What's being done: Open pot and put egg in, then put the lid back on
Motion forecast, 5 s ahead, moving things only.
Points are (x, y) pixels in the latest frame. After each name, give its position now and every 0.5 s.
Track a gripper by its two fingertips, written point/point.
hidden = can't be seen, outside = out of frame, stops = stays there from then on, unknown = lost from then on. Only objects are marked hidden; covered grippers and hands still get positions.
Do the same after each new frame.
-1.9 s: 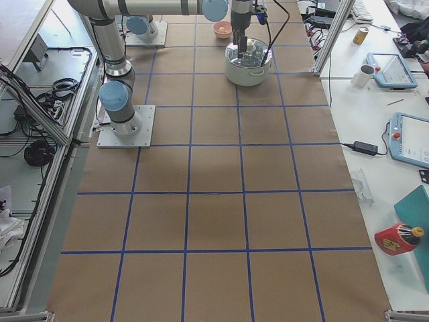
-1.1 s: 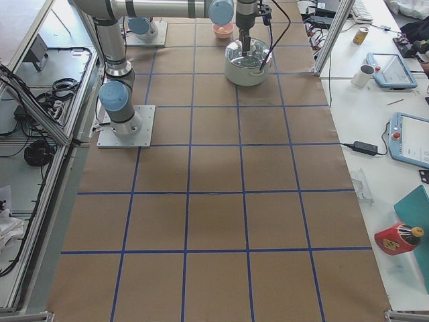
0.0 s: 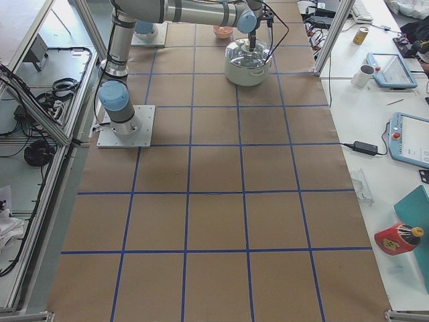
glass pot lid: (248, 52) (248, 52) (248, 53) (250, 55) (252, 58) (255, 67) (255, 72) (255, 75) stops
robot's left gripper: (232, 3)/(245, 7) (224, 16)/(237, 19) (218, 22)/(231, 26) (219, 25)/(231, 29) (217, 27)/(229, 31) (216, 28)/(228, 33) (216, 29)/(229, 34) (217, 30)/(229, 34) (217, 31)/(229, 36) stops
robot's right gripper: (251, 40)/(252, 52) (250, 42)/(251, 53) (250, 44)/(251, 51) (251, 39)/(252, 46) (254, 45)/(256, 52) (257, 59)/(259, 66) (257, 64)/(260, 72) stops

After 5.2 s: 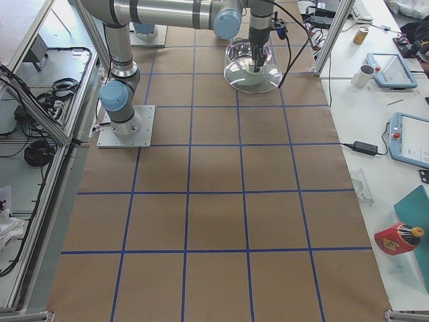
robot's left gripper: (219, 34)/(226, 37) (220, 31)/(226, 34) (228, 13)/(234, 16) (238, 11)/(245, 14) (246, 26)/(251, 29) (246, 39)/(250, 43) (245, 46)/(247, 50) (248, 49)/(249, 54) (250, 55)/(252, 60) (249, 59)/(250, 64) (248, 60)/(249, 65)

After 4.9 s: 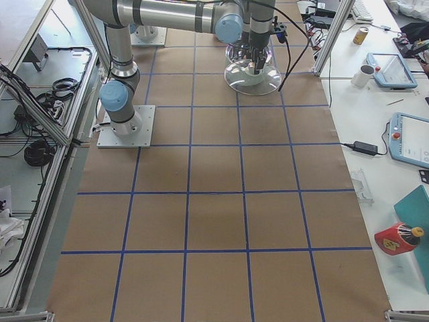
glass pot lid: (253, 77) (253, 78) (253, 78) (252, 72) (250, 60) (248, 49) stops
robot's left gripper: (248, 60)/(249, 65) (249, 56)/(250, 62) (250, 42)/(252, 50) (246, 16)/(249, 23) outside outside outside stops
robot's right gripper: (254, 67)/(257, 74) (255, 67)/(257, 75) (254, 67)/(257, 75) (254, 64)/(256, 71) (251, 48)/(253, 56) (250, 41)/(251, 47) (247, 38)/(248, 45) (247, 40)/(248, 47) stops

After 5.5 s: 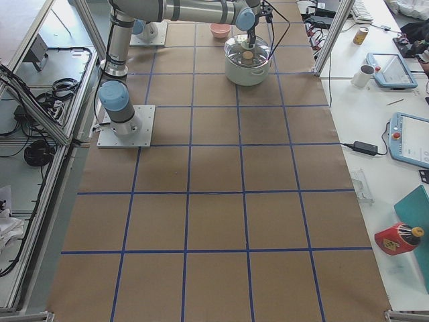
robot's right gripper: (250, 42)/(251, 48) (251, 41)/(252, 48) (252, 43)/(254, 49) (252, 43)/(254, 50) (252, 43)/(253, 50) (251, 43)/(252, 49) (249, 44)/(251, 51) (249, 44)/(250, 51) (248, 37)/(250, 48) (251, 37)/(252, 50) (257, 51)/(257, 66)

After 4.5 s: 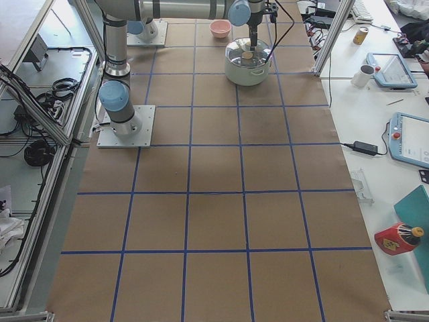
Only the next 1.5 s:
robot's right gripper: (251, 37)/(252, 50) (257, 51)/(257, 66) (253, 56)/(252, 70) (250, 59)/(249, 73)

